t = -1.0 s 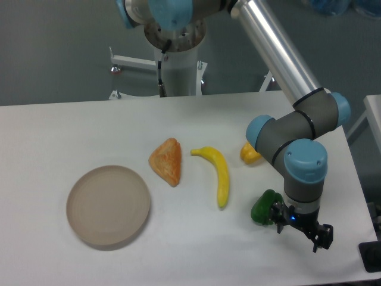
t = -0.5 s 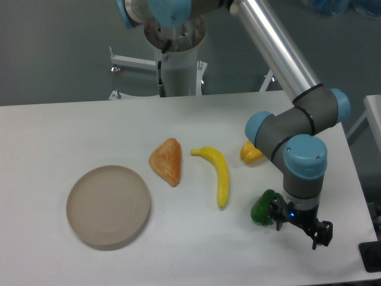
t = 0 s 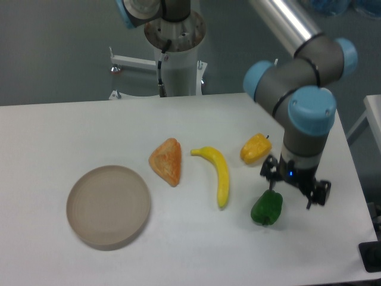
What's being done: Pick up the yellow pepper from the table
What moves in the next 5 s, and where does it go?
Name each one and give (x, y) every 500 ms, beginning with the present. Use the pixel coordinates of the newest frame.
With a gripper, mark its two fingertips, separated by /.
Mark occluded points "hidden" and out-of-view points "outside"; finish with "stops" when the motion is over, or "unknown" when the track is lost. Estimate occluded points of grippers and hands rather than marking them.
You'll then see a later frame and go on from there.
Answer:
yellow bell pepper: (255, 149) (255, 149) (255, 149) (254, 150) (253, 150) (252, 150) (252, 150) (253, 150) (257, 154) (256, 164) (255, 172)
gripper: (307, 207)/(273, 190) (299, 162)/(268, 145) (281, 151)/(258, 129) (264, 151)/(243, 130) (265, 155)/(245, 134) (263, 155)/(243, 134) (261, 153)/(247, 138) (264, 152)/(252, 140) (268, 157)/(256, 146) (268, 168)/(253, 158) (265, 177)/(249, 167)

